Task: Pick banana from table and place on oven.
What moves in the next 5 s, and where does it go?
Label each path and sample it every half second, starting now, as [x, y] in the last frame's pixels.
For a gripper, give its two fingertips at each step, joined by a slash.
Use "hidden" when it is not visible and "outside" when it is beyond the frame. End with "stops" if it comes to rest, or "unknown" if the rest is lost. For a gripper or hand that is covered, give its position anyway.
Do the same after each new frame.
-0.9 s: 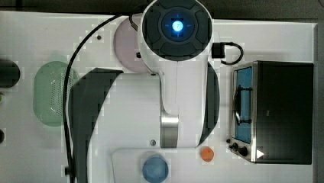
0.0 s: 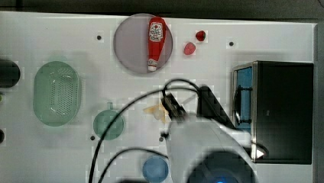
peeled yellow banana: [158, 111] [158, 111] [158, 111] hidden [159, 113] [159, 107] [162, 90] [209, 91] hidden hidden hidden
robot gripper: [172, 120]/[202, 126] [162, 114]/[188, 119] [152, 108]/[174, 112] [150, 109]/[170, 113] [159, 112]/[167, 113] [158, 106]/[166, 108] [160, 90]/[170, 93] [212, 90]/[224, 94] [246, 106]/[255, 105] [272, 125]/[277, 116] [278, 115]/[286, 97]

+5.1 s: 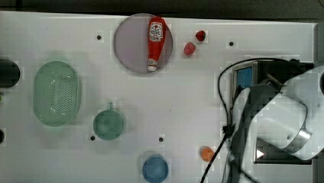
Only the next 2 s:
robot gripper: [277, 110]/[288, 89] [222, 86]/[252, 93] [203, 100]/[234, 106] [183, 114]/[215, 120] [173, 121]/[206, 127]

